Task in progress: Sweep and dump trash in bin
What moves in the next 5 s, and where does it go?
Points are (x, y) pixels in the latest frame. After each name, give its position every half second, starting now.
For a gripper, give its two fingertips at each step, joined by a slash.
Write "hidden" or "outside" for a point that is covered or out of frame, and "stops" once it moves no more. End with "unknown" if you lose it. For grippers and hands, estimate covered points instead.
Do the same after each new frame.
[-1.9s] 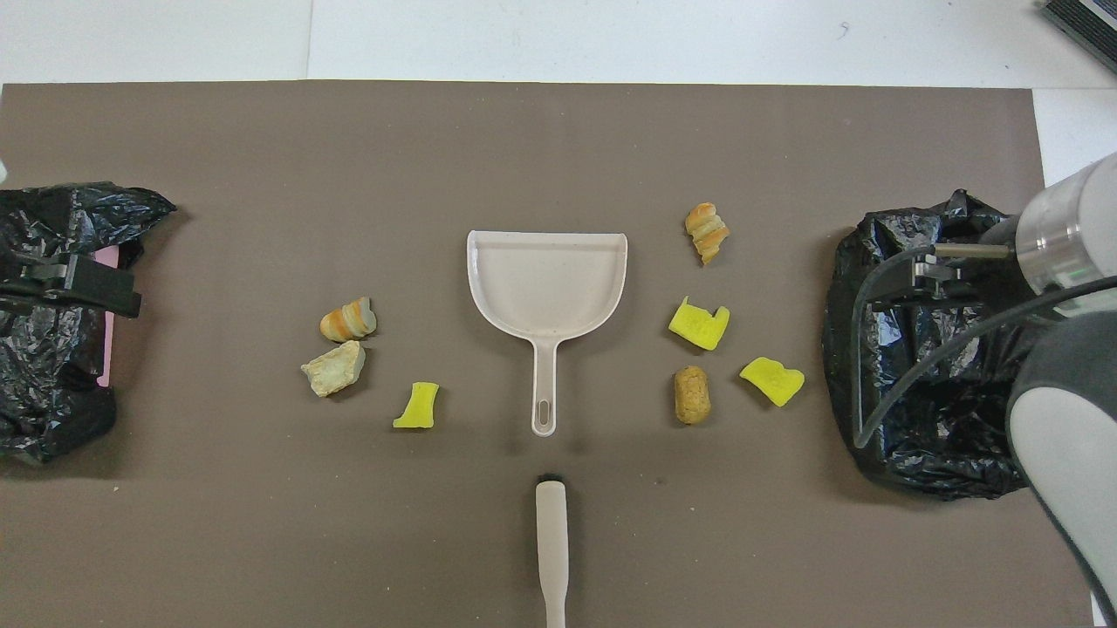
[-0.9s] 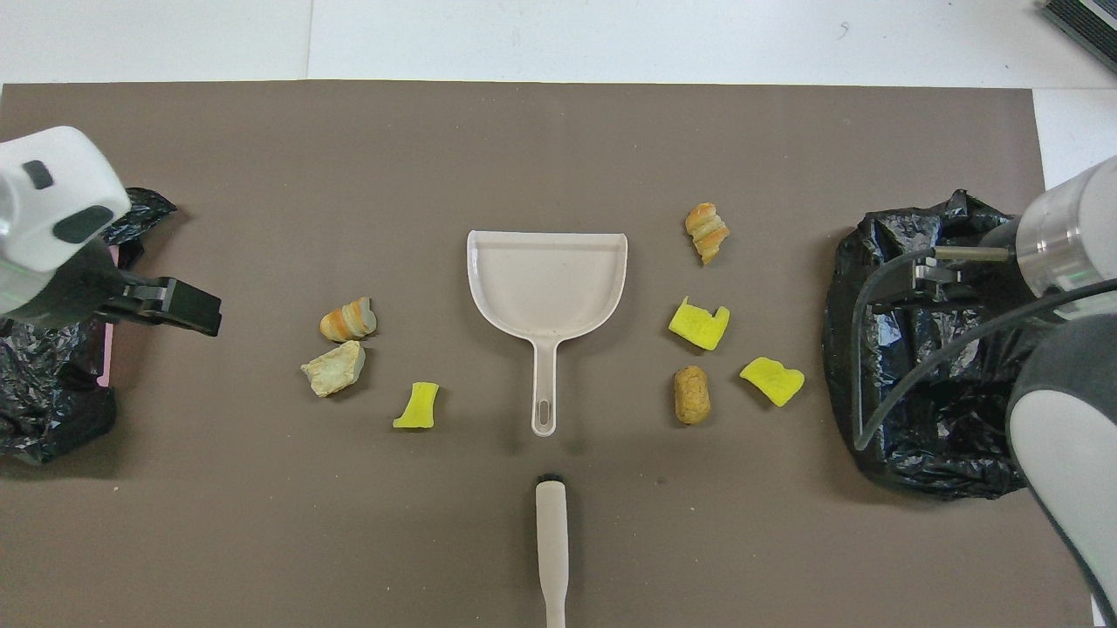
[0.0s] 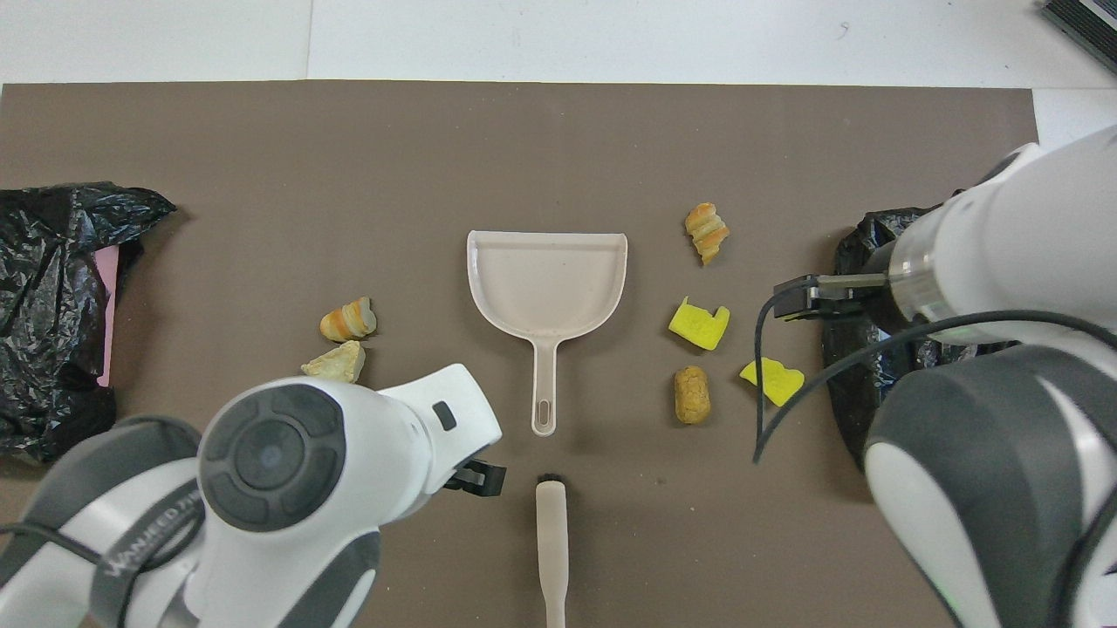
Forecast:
beige dustpan: (546, 297) (546, 297) (546, 297) (546, 297) (546, 297) (544, 294) (554, 277) (558, 271) (536, 303) (540, 321) (543, 339)
beige hand brush: (552, 569) (552, 569) hidden (552, 569) hidden hidden (447, 493) (371, 454) (284, 399) (275, 387) (314, 396)
pale bread chunk: (333, 368) (333, 368) (333, 368) (333, 368) (333, 368) (333, 368) (333, 368) (333, 368) (333, 368) (336, 368) (356, 365)
robot's left gripper: (478, 469)/(399, 448) (554, 538)/(484, 521) (583, 607)/(517, 588) (586, 626)/(523, 611) (563, 614)/(542, 609) (521, 543)/(503, 543) (461, 521)/(443, 519) (382, 480)/(362, 477) (279, 428)/(260, 426) (281, 413)/(263, 411) (321, 421)/(303, 419)
robot's right gripper: (882, 310)/(788, 310) (669, 358)/(589, 360) (597, 355)/(527, 362) (577, 369)/(514, 379) (571, 374)/(524, 380) (562, 378)/(540, 381) (600, 348)/(577, 354) (634, 341)/(615, 356) (639, 333)/(629, 355) stops

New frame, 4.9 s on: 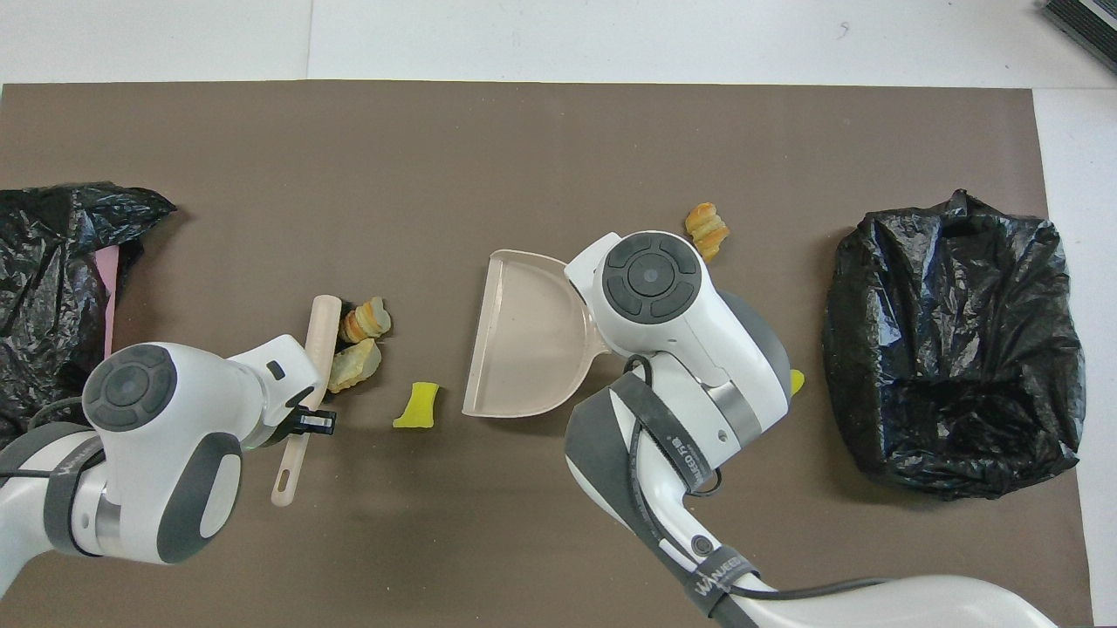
beige dustpan: (543, 337) (547, 355) (549, 363) (550, 365) (552, 365) (554, 367) (556, 370) (560, 370) (592, 345) (680, 311) (819, 305)
beige hand brush: (309, 394) (352, 411) (403, 423) (488, 412) (480, 413) (453, 426) (468, 466) (500, 465) (478, 458) (495, 487) (511, 520)
orange striped croissant piece: (365, 321) (389, 325) (426, 335) (496, 318) (514, 317) (516, 320) (513, 324) (516, 324) (545, 298) (628, 259) (763, 246)
pale bread chunk: (353, 365) (389, 369) (436, 376) (524, 366) (552, 364) (563, 365) (566, 366) (569, 365) (600, 341) (691, 306) (824, 305)
boot-shaped yellow sponge piece: (417, 406) (417, 406) (451, 412) hidden hidden (493, 430) (521, 429) (578, 408) (607, 383) (698, 355) (826, 357)
robot's left gripper: (316, 420)/(298, 418) (367, 433)/(348, 435) (420, 447)/(403, 452) (504, 429)/(486, 433) (541, 425)/(523, 428) (460, 449)/(442, 454) (485, 488)/(467, 492) (534, 490)/(517, 493) (485, 473)/(468, 476) (509, 509)/(491, 512) (532, 543)/(505, 547)
robot's right gripper: (639, 333)/(637, 356) (640, 341)/(640, 363) (643, 347)/(644, 369) (647, 347)/(648, 370) (647, 347)/(648, 370) (648, 346)/(649, 369) (647, 340)/(651, 362) (649, 339)/(653, 361) (679, 318)/(682, 341) (794, 283)/(796, 309) (948, 297)/(947, 325)

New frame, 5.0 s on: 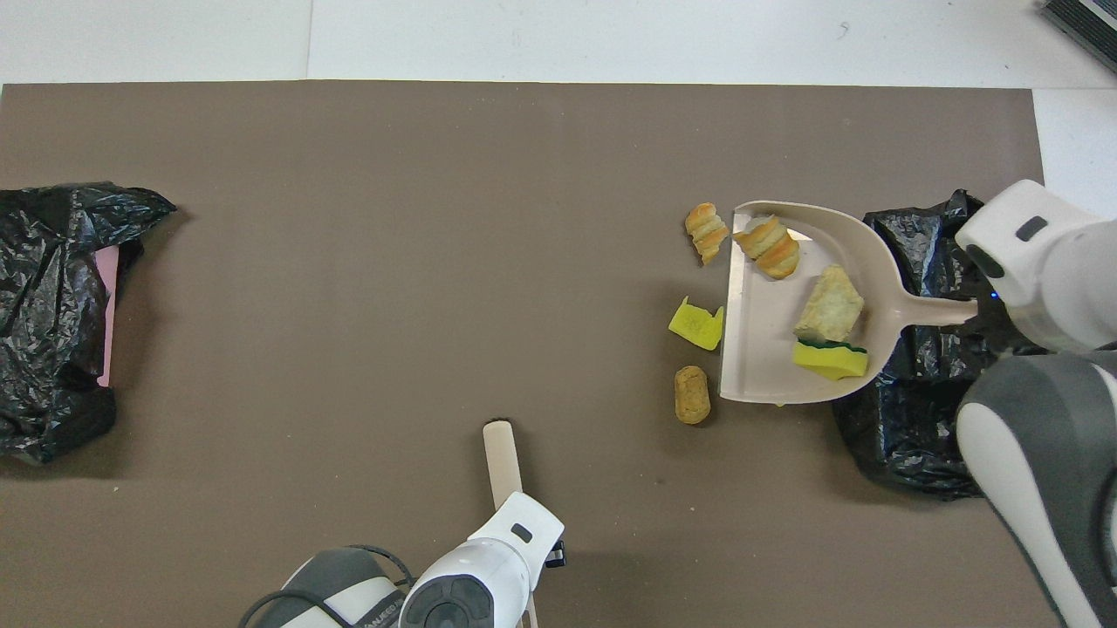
beige dustpan: (824, 305) (958, 331) (1009, 372) (1018, 389) (1020, 370) (1024, 354) (1012, 326) (937, 269) (807, 194) (645, 195) (522, 227)
orange striped croissant piece: (768, 246) (914, 272) (976, 311) (1001, 329) (989, 303) (986, 288) (977, 255) hidden hidden (976, 251) (976, 251)
pale bread chunk: (829, 305) (966, 340) (1013, 381) (1011, 384) (981, 328) (909, 309) (909, 309) hidden hidden (909, 309) (909, 309)
boot-shaped yellow sponge piece: (831, 358) (963, 392) (998, 423) (993, 413) (966, 355) (902, 345) (902, 345) (902, 345) hidden (902, 345) (902, 345)
robot's left gripper: (532, 542)/(504, 547) (514, 441)/(448, 457) (446, 329)/(378, 342) (322, 283)/(247, 288) (196, 275)/(110, 276) (171, 292)/(79, 288) stops
robot's right gripper: (953, 298)/(952, 326) (1100, 351)/(1095, 378) outside outside outside outside outside (1098, 325)/(1078, 350) (903, 269)/(874, 286) (671, 286)/(644, 291) (535, 315)/(510, 318)

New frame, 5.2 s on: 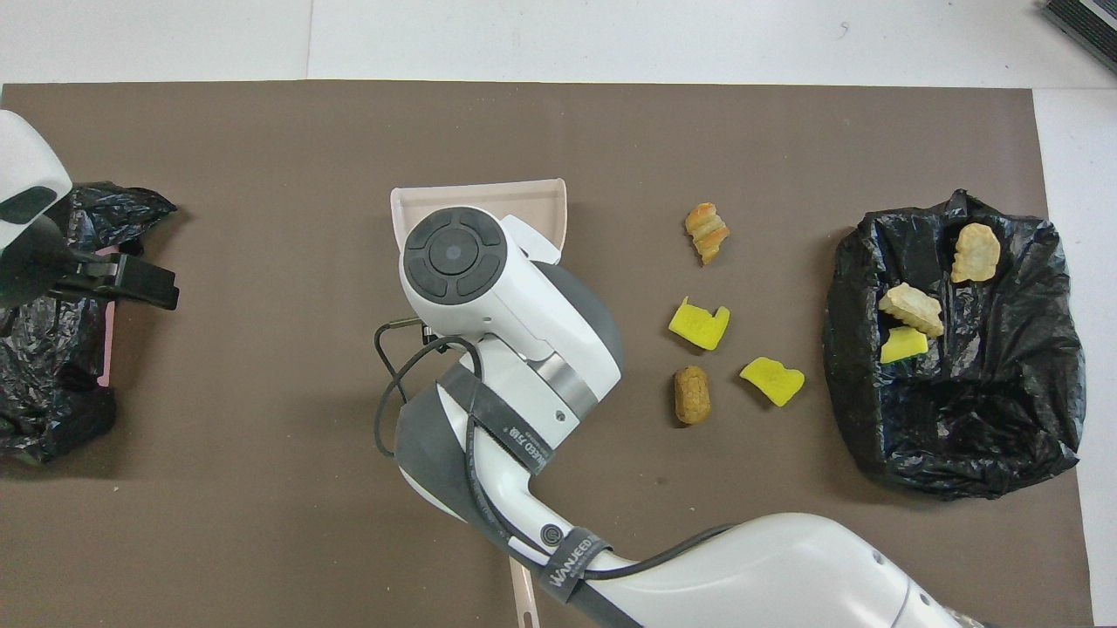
beige dustpan: (482, 249) (471, 270) (485, 275) (492, 276) (492, 276) (492, 276) (492, 276) (492, 276) (492, 274) (410, 226) (330, 209)
beige hand brush: (511, 522) (511, 522) (511, 522) (511, 522) (511, 522) hidden (511, 522) (511, 522) (511, 522) (511, 522) (532, 507)
robot's left gripper: (167, 296)/(74, 290) (168, 296)/(76, 290) (167, 288)/(75, 282) (199, 250)/(112, 243) (281, 226)/(205, 216) (418, 243)/(351, 233) (487, 288)/(421, 283) (519, 344)/(461, 340) (494, 342)/(472, 341) (398, 303)/(374, 302) (285, 291)/(261, 287)
robot's right gripper: (503, 336)/(479, 339) (487, 349)/(464, 352) (501, 354)/(479, 356) (509, 351)/(481, 352) (521, 340)/(471, 341) (528, 430)/(465, 432) (539, 552)/(477, 559) (560, 588)/(503, 598) (551, 591)/(499, 599) (534, 592)/(515, 595) (541, 586)/(521, 587)

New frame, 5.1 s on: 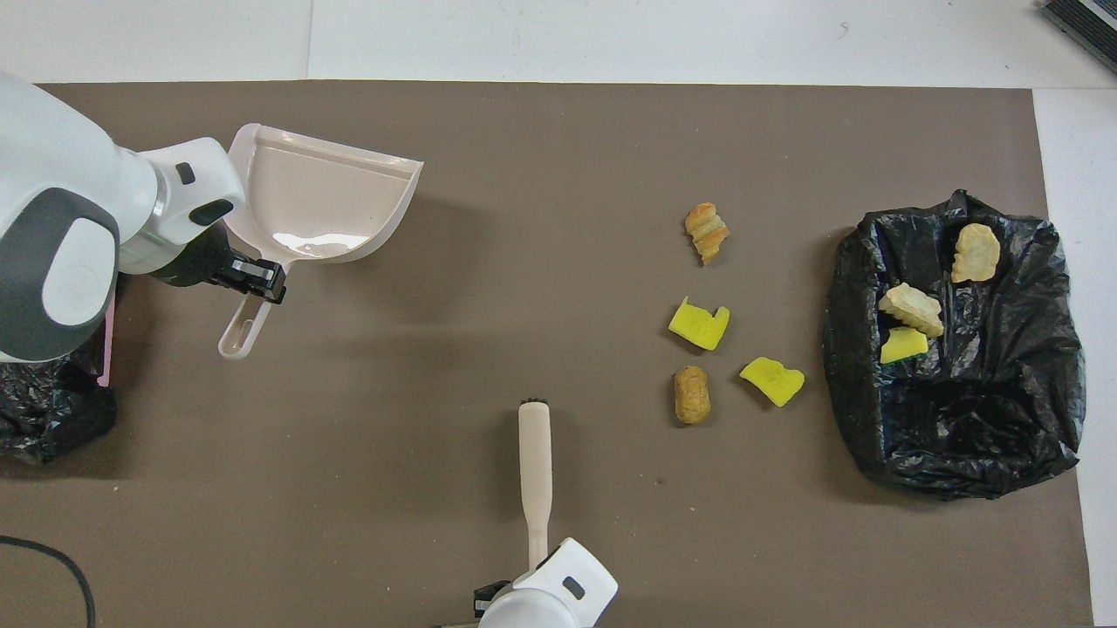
beige dustpan: (316, 206) (329, 223) (406, 290) (475, 348) (508, 371) (520, 382) (517, 382) (511, 384) (504, 380) (495, 370) (495, 369)
beige hand brush: (536, 504) (663, 463) (737, 451) (795, 439) (796, 426) (744, 414) (653, 431) (578, 438) (570, 415) (654, 334) (755, 250)
notched yellow sponge piece: (698, 324) (698, 324) (698, 324) (698, 324) (698, 324) (688, 323) (642, 319) (623, 333) stops
heart-shaped yellow sponge piece: (771, 380) (771, 380) (771, 380) (773, 380) (771, 375) (730, 358) (622, 378) (537, 389) (495, 379) (489, 372) (484, 371)
brown nugget: (691, 394) (691, 394) (691, 394) (691, 394) (691, 394) (680, 399) (620, 421) (551, 438) (516, 434) (509, 426) (507, 424)
robot's left gripper: (273, 292)/(250, 286) (245, 296)/(230, 279) (293, 328)/(289, 305) (385, 379)/(382, 357) (418, 403)/(413, 381) (429, 418)/(423, 397) (426, 418)/(420, 396) (421, 413)/(416, 391) (418, 411)/(414, 389) (406, 403)/(401, 381) (403, 405)/(397, 384)
robot's right gripper: (553, 580)/(533, 580) (664, 533)/(643, 529) (756, 510)/(735, 505) (800, 507)/(780, 502) (800, 488)/(780, 484) (754, 466)/(735, 461) (670, 499)/(652, 500) (602, 505)/(583, 510) (593, 500)/(574, 505) (693, 392)/(674, 398) (788, 294)/(770, 303)

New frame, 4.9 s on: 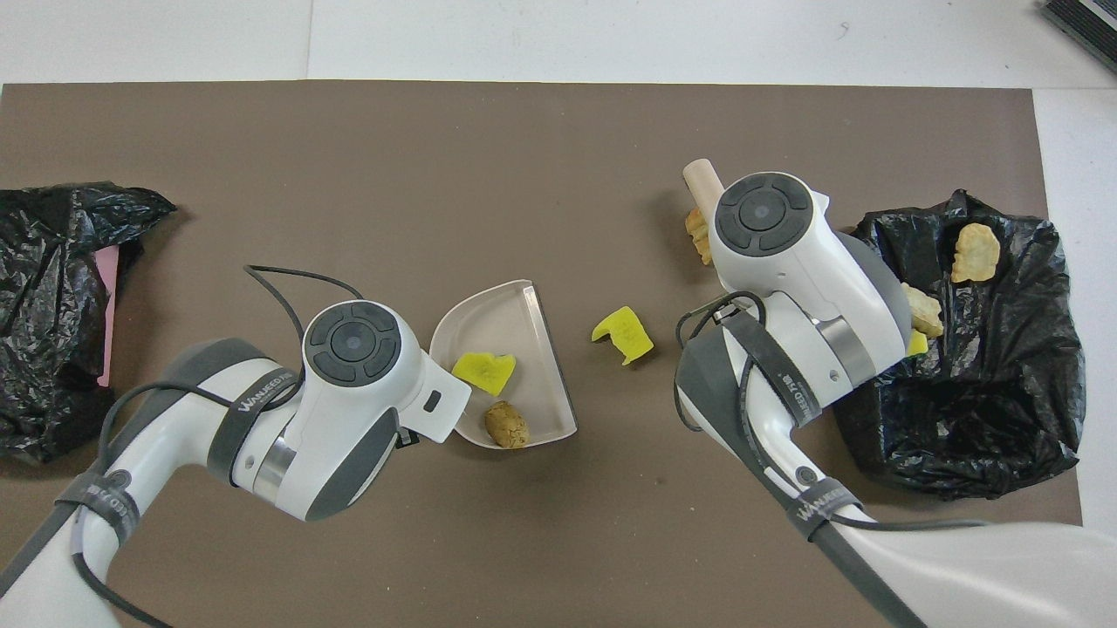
beige dustpan: (494, 370) (496, 368) (496, 368) (496, 368) (496, 368) (496, 368) (496, 368) (489, 363) (454, 335) (427, 311) (374, 263)
beige hand brush: (742, 255) (764, 256) (709, 308) (634, 367) (572, 413) (581, 431) (581, 474) (559, 537) (542, 554) stops
golden croissant piece: (705, 230) (695, 239) (655, 275) (582, 327) (518, 348) (517, 351) (518, 351) (513, 346) (482, 320) (456, 295) (408, 248)
notched yellow sponge piece: (623, 333) (623, 333) (617, 337) (564, 375) (532, 405) (528, 410) (529, 410) (523, 405) (490, 378) (463, 355) (415, 310)
heart-shaped yellow sponge piece: (483, 372) (485, 369) (485, 368) (484, 368) (475, 372) (477, 373) (477, 373) (471, 369) (437, 342) (409, 318) (356, 272)
brown nugget: (506, 426) (508, 422) (508, 420) (507, 421) (497, 422) (496, 420) (499, 419) (494, 414) (461, 388) (434, 364) (380, 323)
robot's left gripper: (403, 406)/(397, 385) (405, 404)/(399, 383) (405, 403)/(399, 382) (404, 403)/(399, 382) (404, 403)/(398, 382) (404, 403)/(398, 382) (404, 403)/(398, 382) (403, 403)/(397, 382) (362, 371)/(357, 350) (331, 344)/(326, 323) (252, 297)/(247, 273)
robot's right gripper: (777, 305)/(759, 313) (817, 289)/(800, 297) (749, 359)/(733, 367) (664, 425)/(647, 431) (598, 476)/(579, 480) (619, 503)/(598, 508) (613, 547)/(592, 551) (579, 625)/(559, 626) outside outside (559, 623)/(520, 625)

